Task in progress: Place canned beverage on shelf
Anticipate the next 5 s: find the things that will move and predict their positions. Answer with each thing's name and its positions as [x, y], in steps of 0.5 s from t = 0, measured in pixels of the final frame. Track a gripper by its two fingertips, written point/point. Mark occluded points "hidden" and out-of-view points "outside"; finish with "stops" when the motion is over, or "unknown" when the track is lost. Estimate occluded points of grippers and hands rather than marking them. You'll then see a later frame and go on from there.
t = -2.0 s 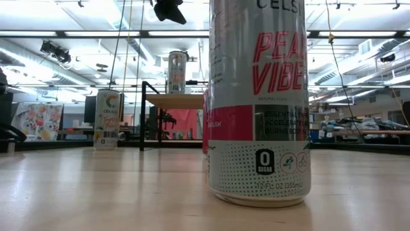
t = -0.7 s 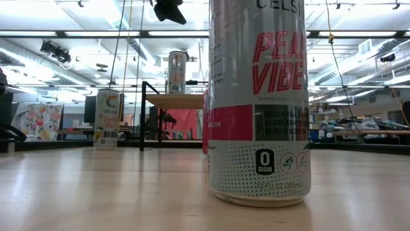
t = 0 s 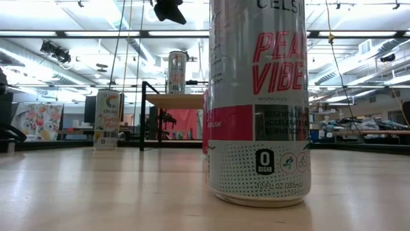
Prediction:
robot's right gripper: [241, 54]/[241, 54] [244, 36]/[244, 36] [254, 22]/[254, 22] [253, 18]/[254, 18] [255, 19]/[256, 20] [253, 17]/[255, 19] [258, 21]/[261, 24] [263, 23]/[266, 28] [259, 21]/[264, 26] [251, 15]/[257, 21] [248, 5]/[252, 17]

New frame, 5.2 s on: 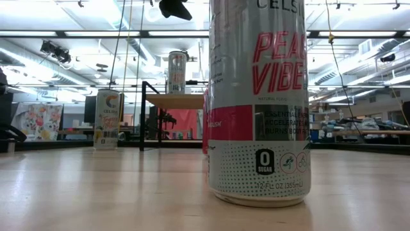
robot's left gripper: [190, 18]/[186, 1] [190, 18]/[186, 1] [191, 17]/outside [192, 17]/outside [191, 17]/outside [180, 21]/[172, 2] [164, 24]/[150, 3] [149, 42]/[133, 23] [145, 53]/[130, 35] [147, 52]/[133, 34] [152, 50]/[139, 33]
robot's right gripper: [248, 1]/[252, 17] outside/[250, 17] outside/[236, 1] outside/[237, 12] outside/[249, 19] outside/[247, 26] [229, 39]/[234, 57] [227, 60]/[231, 74] [217, 68]/[223, 81] [222, 86]/[227, 98] [218, 93]/[223, 102]

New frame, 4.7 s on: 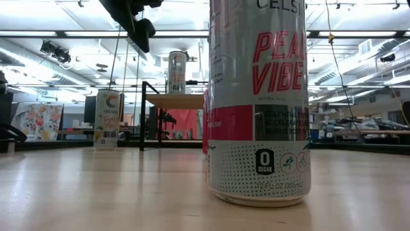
red and blue soda can: [220, 121] [219, 121] [220, 113] [215, 78] [206, 50] [214, 56] [212, 64] [208, 65] [210, 65] [212, 68] [214, 71]
robot's left gripper: [147, 52]/[133, 34] [153, 50]/[139, 33] [153, 50]/[139, 33] [152, 51]/[140, 34] [151, 54]/[141, 38] stops
robot's right gripper: [222, 94]/[227, 104] [218, 93]/[223, 102] [217, 83]/[223, 93] [212, 56]/[218, 67] [204, 28]/[211, 40] [210, 36]/[218, 46] [208, 44]/[215, 53] [206, 46]/[212, 55] [204, 45]/[212, 55] [202, 43]/[210, 53] [202, 25]/[209, 36]

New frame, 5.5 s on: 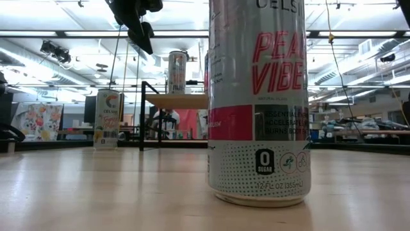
robot's left gripper: [151, 53]/[142, 38] [151, 53]/[143, 38] [152, 53]/[143, 38] [152, 53]/[143, 38] [152, 53]/[143, 38] [152, 53]/[144, 38] [153, 53]/[144, 37] [153, 53]/[145, 37] [166, 46]/[158, 32] [205, 45]/[204, 33] [214, 55]/[217, 50]
robot's right gripper: [217, 28]/[220, 35] [224, 40]/[224, 40] [223, 55]/[223, 55] [217, 58]/[217, 58] [218, 61]/[218, 61] [224, 64]/[224, 64] [218, 68]/[218, 68] [221, 60]/[221, 60] [219, 46]/[219, 46] outside outside

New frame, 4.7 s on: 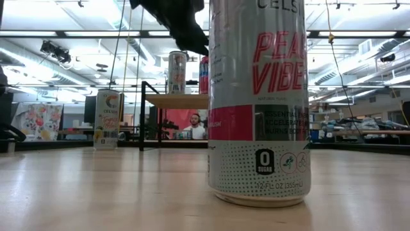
robot's left gripper: [209, 54]/[209, 44] [208, 62]/[213, 59] [213, 65]/[217, 60] [213, 73]/[219, 72] [212, 70]/[219, 68] [193, 41]/[196, 31] [171, 22]/outside [160, 5]/outside [161, 2]/outside outside outside

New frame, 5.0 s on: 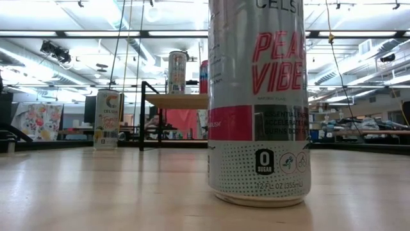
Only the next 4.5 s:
Celsius Peach Vibe can: [259, 96] [259, 96] [259, 96] [259, 96] [257, 96] [251, 97] [250, 97] stops
robot's right gripper: outside outside outside outside outside outside outside outside outside/[221, 24] outside/[224, 15]

